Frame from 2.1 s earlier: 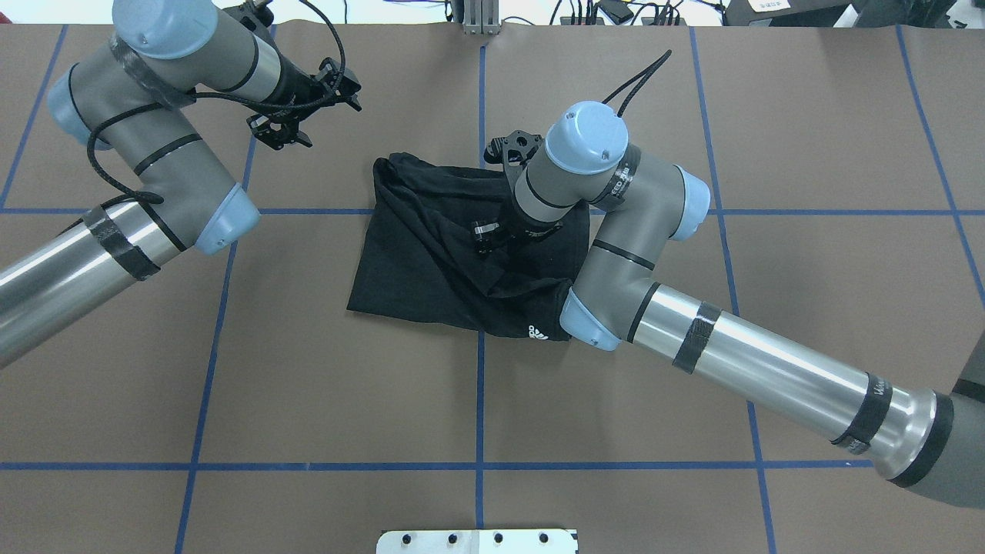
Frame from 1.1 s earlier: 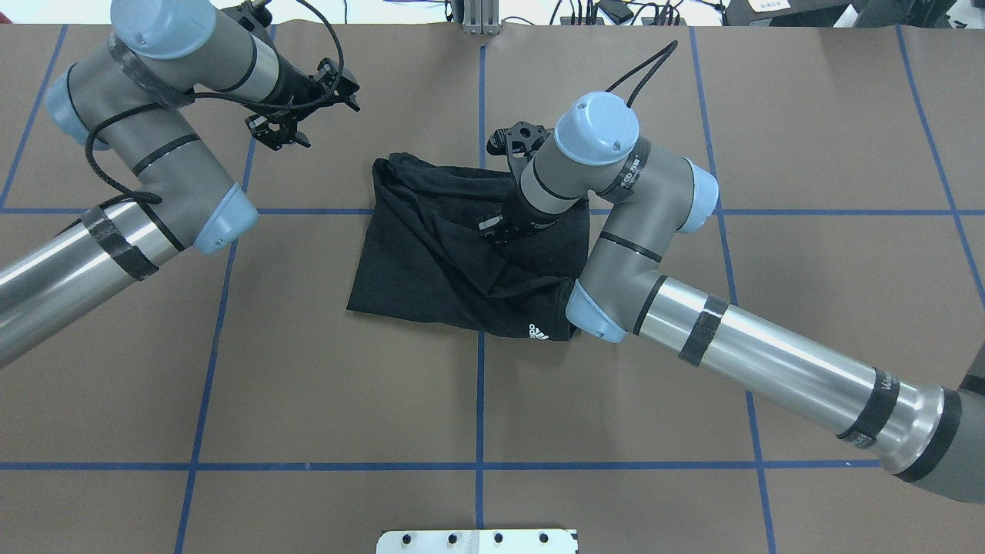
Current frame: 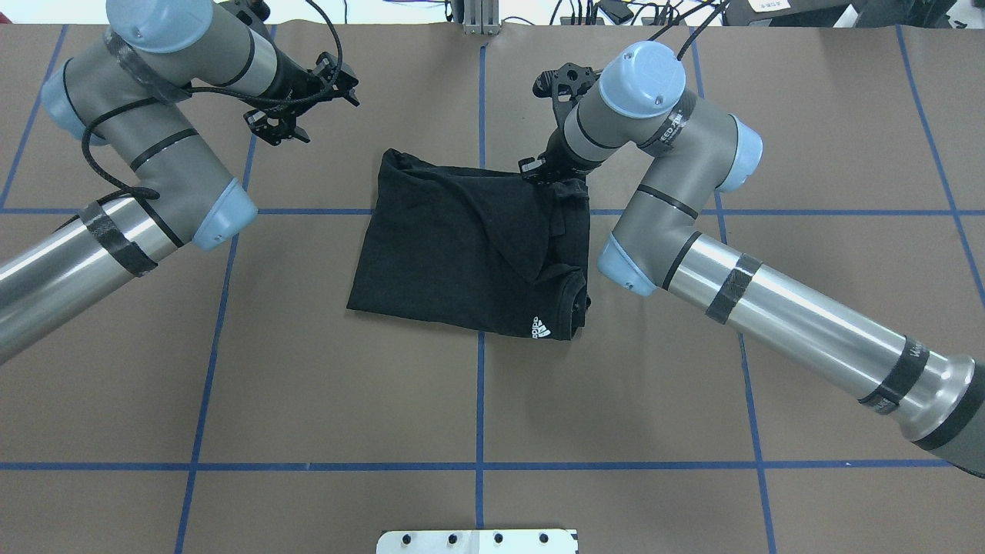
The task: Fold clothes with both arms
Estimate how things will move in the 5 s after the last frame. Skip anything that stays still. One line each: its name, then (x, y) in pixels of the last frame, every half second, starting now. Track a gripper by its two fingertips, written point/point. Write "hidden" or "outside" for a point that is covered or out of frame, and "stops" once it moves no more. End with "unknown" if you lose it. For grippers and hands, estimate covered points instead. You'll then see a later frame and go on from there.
black garment with white logo: (473, 246) (485, 237) (499, 228) stops
robot's left gripper: (309, 136)/(354, 104) (309, 137)/(355, 105) (310, 138)/(356, 105) (310, 138)/(355, 105) (293, 131)/(341, 102) (199, 137)/(251, 122) (66, 131)/(124, 131) outside outside outside outside
robot's right gripper: (539, 184)/(540, 184) (556, 162)/(556, 162) (570, 144)/(571, 144) (562, 142)/(589, 135) (585, 117)/(636, 109) (693, 94)/(747, 84) (832, 94)/(885, 80) (944, 119)/outside outside outside outside

